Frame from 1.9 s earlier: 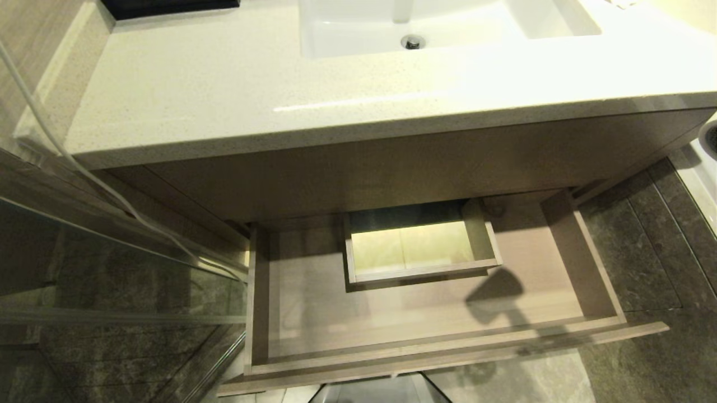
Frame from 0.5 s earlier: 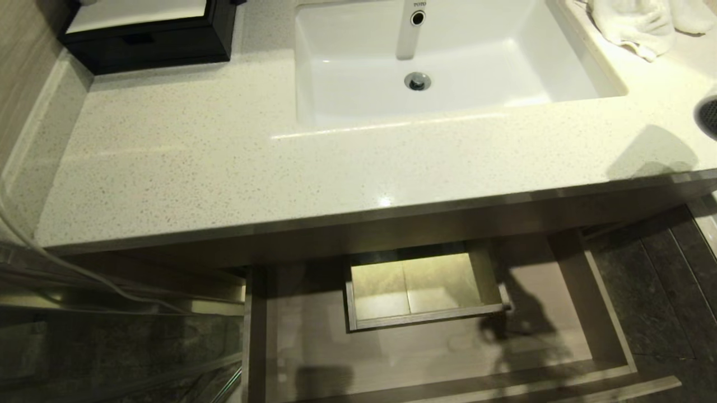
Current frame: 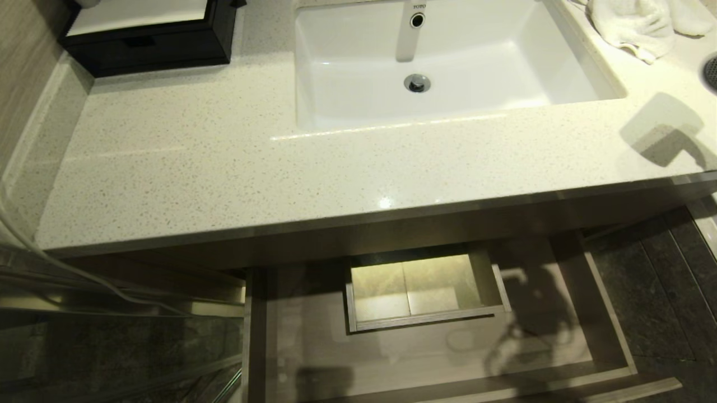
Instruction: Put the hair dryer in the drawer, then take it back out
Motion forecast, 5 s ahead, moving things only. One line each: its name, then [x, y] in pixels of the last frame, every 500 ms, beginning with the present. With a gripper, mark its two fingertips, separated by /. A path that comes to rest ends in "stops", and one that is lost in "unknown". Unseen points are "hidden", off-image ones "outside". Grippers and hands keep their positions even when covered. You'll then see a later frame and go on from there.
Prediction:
white hair dryer: [715, 72] [696, 65] [686, 56] [681, 53] [677, 52] [679, 50] [679, 50] [679, 50] [679, 50] [670, 39] [641, 15]
wooden vanity drawer: [435, 330] [435, 330] [435, 330] [435, 330] [435, 330] [435, 330] [435, 330] [435, 330] [435, 330] [433, 321] [428, 296]

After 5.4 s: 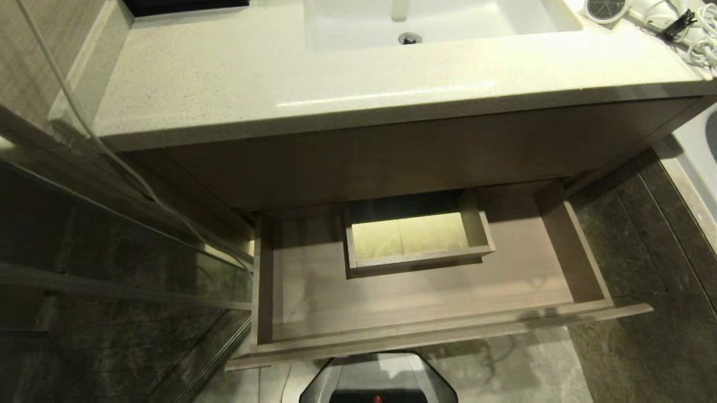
wooden vanity drawer: [426, 274] [426, 270] [427, 265] [428, 261] [433, 260] [438, 263] [440, 268] [441, 272] stops

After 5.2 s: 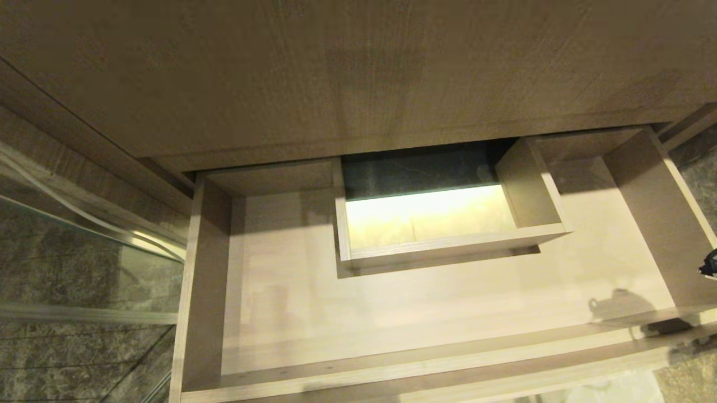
wooden vanity drawer: [441, 274] [441, 250] [440, 224] [435, 191] [430, 169] [427, 158] [424, 152] [421, 145] stops
robot's right gripper: outside outside [699, 280]/[701, 279] [675, 226]/[676, 225] [661, 186]/[662, 186] [648, 159]/[649, 158] [641, 143]/[642, 142] [637, 138]/[638, 137] [633, 151]/[634, 151] [666, 196]/[667, 195] [711, 310]/[713, 308]

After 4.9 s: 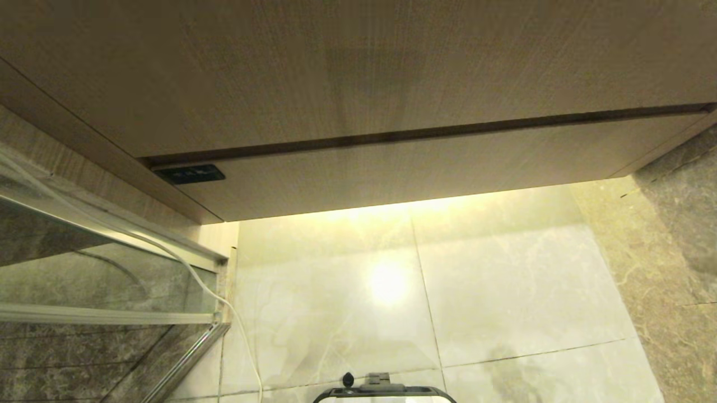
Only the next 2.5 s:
robot's right gripper: [712, 289]/[714, 288] outside outside outside stops

